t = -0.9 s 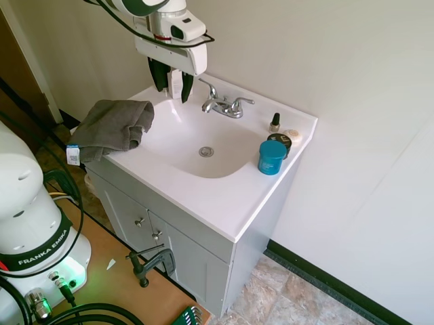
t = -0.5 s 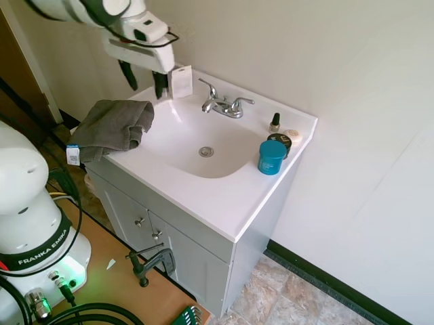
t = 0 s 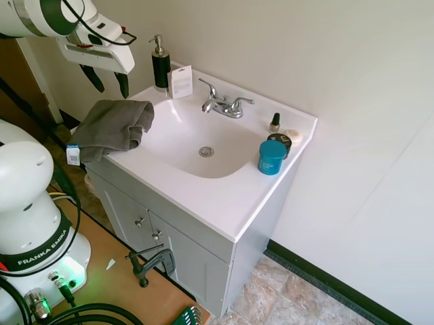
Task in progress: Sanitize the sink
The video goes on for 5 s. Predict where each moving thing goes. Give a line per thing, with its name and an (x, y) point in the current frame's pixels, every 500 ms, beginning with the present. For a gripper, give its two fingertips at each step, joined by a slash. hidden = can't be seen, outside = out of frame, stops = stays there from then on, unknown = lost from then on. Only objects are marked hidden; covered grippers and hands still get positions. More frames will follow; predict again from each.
gray towel with tag: (112, 127) (111, 130) (110, 130) (114, 132) (128, 132) (146, 137) (170, 152) (200, 162) (210, 161) (210, 160) (203, 157)
gripper: (127, 95)/(105, 89) (127, 127)/(107, 121) (124, 127)/(106, 121) (125, 128)/(116, 124) (137, 127)/(134, 124) (154, 138)/(152, 135) (175, 157)/(171, 154) (208, 168)/(203, 167) (218, 164)/(212, 163) (214, 159)/(209, 159) (205, 155)/(201, 154)

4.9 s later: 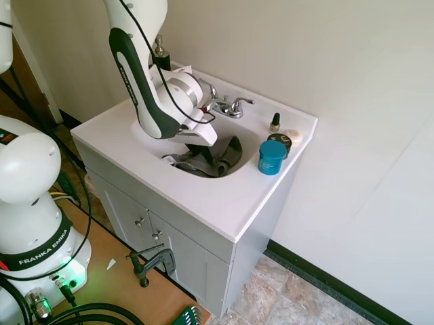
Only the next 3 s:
gray towel with tag: (205, 158) (184, 150) (173, 142) (167, 138) (160, 127) (143, 119) (115, 125)
gripper: (207, 156)/(203, 156) (186, 146)/(183, 144) (175, 142)/(172, 139) (170, 141)/(169, 137) (163, 128)/(162, 124) (146, 116)/(144, 111) (120, 118)/(115, 115)

